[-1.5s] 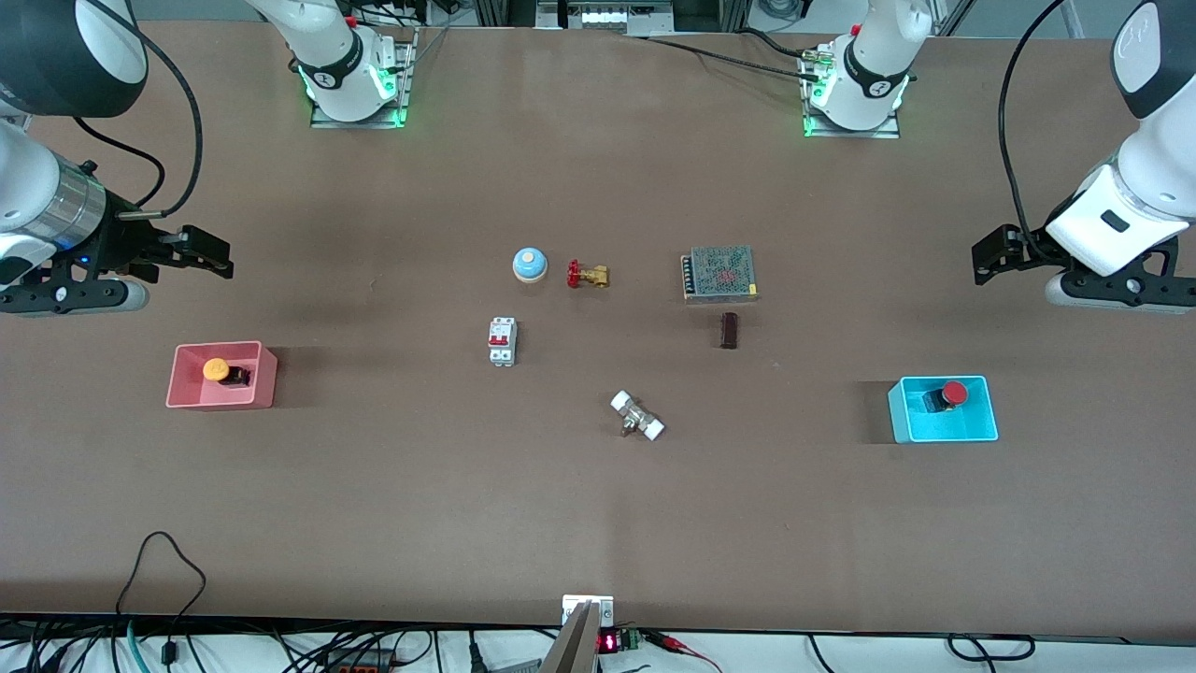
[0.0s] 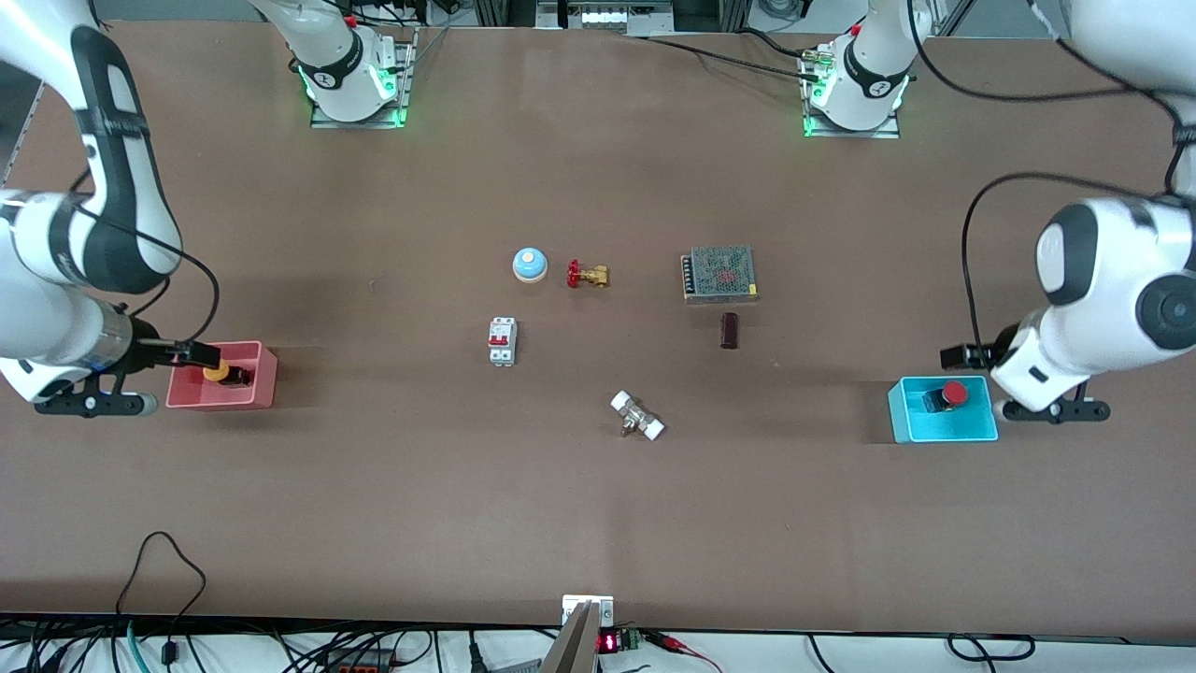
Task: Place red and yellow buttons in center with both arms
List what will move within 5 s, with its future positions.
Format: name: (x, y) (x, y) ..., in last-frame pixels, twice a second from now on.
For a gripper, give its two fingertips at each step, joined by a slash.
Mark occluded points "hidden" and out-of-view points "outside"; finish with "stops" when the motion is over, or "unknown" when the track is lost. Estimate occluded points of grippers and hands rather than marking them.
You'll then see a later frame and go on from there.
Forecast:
yellow push button: (224, 372) (224, 372) (224, 372) (224, 372) (224, 372) (219, 372) (250, 364) (309, 352) (358, 344) (370, 348) (370, 350)
red push button: (947, 396) (947, 396) (947, 396) hidden hidden hidden hidden hidden hidden (725, 393) (725, 393)
robot's left gripper: (947, 366)/(1005, 365) (929, 396)/(981, 395) (924, 395)/(964, 394) (930, 396)/(952, 395) (948, 395)/(969, 395) (842, 371)/(864, 376) (722, 387)/(741, 392) (709, 387)/(734, 394) (698, 386)/(748, 398) (764, 397)/(825, 406) (913, 350)/(989, 357)
robot's right gripper: (156, 362)/(214, 364) (180, 373)/(235, 372) (187, 373)/(241, 371) (193, 374)/(246, 371) (200, 375)/(242, 372) (210, 374)/(233, 373) (190, 357)/(215, 355) (301, 331)/(325, 331) (348, 348)/(370, 348) (356, 352)/(378, 351) (347, 355)/(388, 354)

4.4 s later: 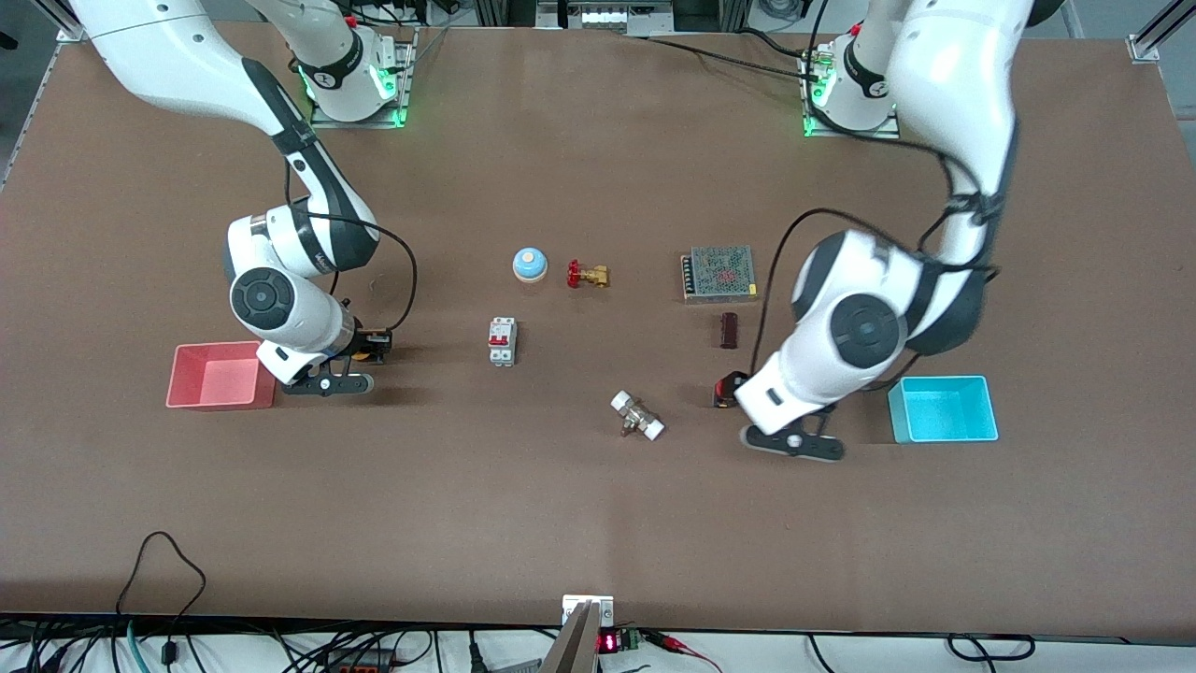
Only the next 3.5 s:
robot's left gripper: (731, 400)/(787, 410) (878, 368)/(950, 378) (983, 317)/(1062, 327) (1002, 324)/(1076, 333) (977, 285)/(1049, 293) (967, 273)/(1040, 282) stops
robot's right gripper: (354, 351)/(376, 350) (353, 354)/(384, 353) (307, 365)/(360, 368) (165, 303)/(231, 313) (137, 268)/(206, 279) stops

